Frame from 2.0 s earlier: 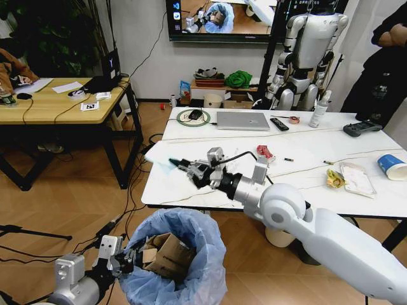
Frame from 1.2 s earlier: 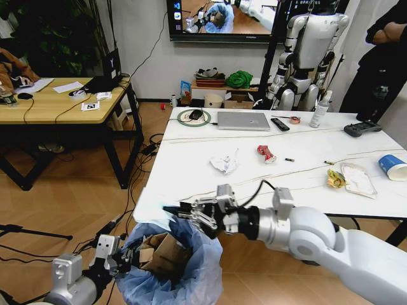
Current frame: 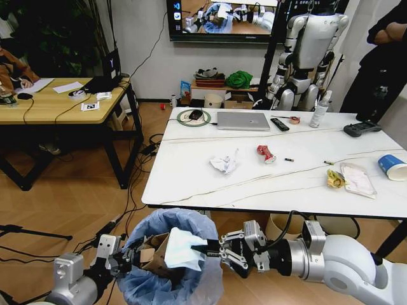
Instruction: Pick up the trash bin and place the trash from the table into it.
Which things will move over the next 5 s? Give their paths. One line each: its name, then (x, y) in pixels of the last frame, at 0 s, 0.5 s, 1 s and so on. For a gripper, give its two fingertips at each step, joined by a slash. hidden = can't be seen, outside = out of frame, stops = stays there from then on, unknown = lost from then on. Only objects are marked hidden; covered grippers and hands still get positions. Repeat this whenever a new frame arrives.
light blue face mask: (184, 250) (181, 254) (181, 269) (182, 268) (183, 270) (183, 268) (183, 267) (183, 265) (184, 263) stops
robot's right gripper: (196, 249)/(196, 249) (193, 250)/(193, 251) (195, 235)/(190, 257) (199, 217)/(190, 252) (232, 157)/(214, 176) (252, 151)/(230, 161) (257, 160)/(237, 164) (253, 160)/(235, 162) (247, 156)/(228, 158) (236, 156)/(219, 158) (233, 159)/(216, 160)

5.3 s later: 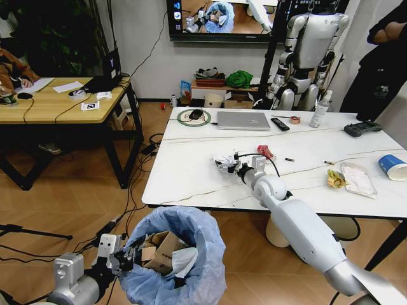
crumpled white paper: (225, 163) (223, 162) (223, 161) (227, 159) (228, 157) (210, 160) (199, 180) (190, 205) (182, 230) (181, 243) (183, 253)
robot's right gripper: (235, 160)/(218, 162) (235, 162)/(220, 164) (230, 163)/(223, 164) (227, 163)/(227, 163) (232, 154)/(232, 154) (213, 157)/(212, 157) (174, 184)/(174, 184) (165, 211)/(165, 211) (178, 228)/(178, 228) (181, 224)/(179, 240) (181, 216)/(176, 248)

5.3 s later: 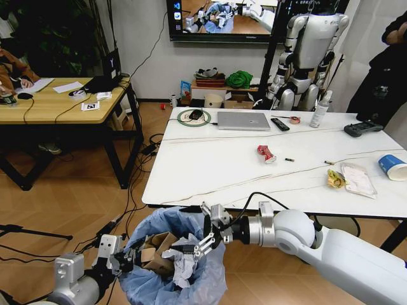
crushed red can: (266, 154) (266, 154) (266, 154) (266, 154) (266, 154) (266, 154) (266, 154) (266, 154) (262, 154) (255, 154) (249, 154)
robot's right gripper: (181, 213)/(174, 245) (205, 178)/(192, 201) (257, 167)/(237, 178) (275, 173)/(254, 178) (293, 183)/(271, 188) (303, 194)/(280, 196) stops

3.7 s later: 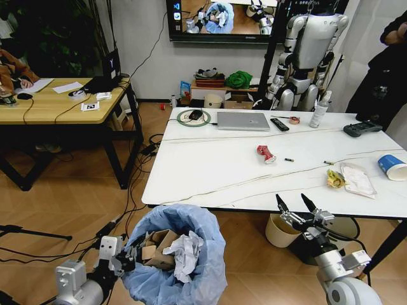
crushed red can: (266, 154) (259, 154) (253, 154) (246, 154) (238, 154) (228, 154) (219, 154) (214, 154) stops
robot's right gripper: (301, 196)/(280, 197) (300, 195)/(279, 197) (300, 194)/(280, 196) (299, 194)/(278, 196) (298, 194)/(278, 196) (298, 194)/(277, 196) (298, 194)/(277, 196) (297, 193)/(276, 195) (297, 192)/(276, 195) (292, 181)/(272, 185) (283, 166)/(264, 170)

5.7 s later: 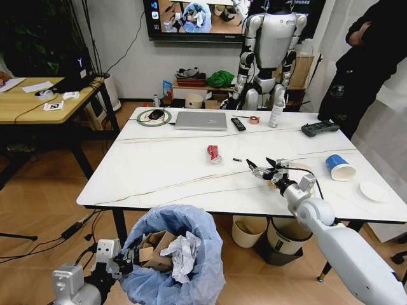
robot's right gripper: (266, 159)/(250, 161) (249, 153)/(233, 153) (222, 146)/(206, 147) (220, 153)/(203, 156) (229, 156)/(212, 159) (231, 157)/(214, 159) (228, 157)/(211, 160) (223, 156)/(211, 158) (220, 157)/(214, 158) stops

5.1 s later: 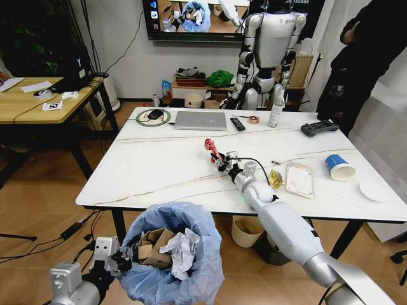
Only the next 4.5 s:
crumpled white paper: (181, 253) (182, 253) (181, 254) (182, 255) (181, 259) (180, 257) (178, 257) stops
crushed red can: (213, 151) (215, 146) (225, 140) (219, 131) (177, 129) (128, 155) (121, 194) (145, 224) (159, 231) (170, 236)
robot's right gripper: (217, 156)/(213, 157) (220, 148)/(216, 149) (229, 144)/(225, 145) (223, 134)/(220, 136) (176, 133)/(172, 136) (131, 155)/(128, 161) (129, 193)/(128, 201) (154, 220)/(155, 229) (169, 231)/(170, 240) (178, 225)/(180, 242)

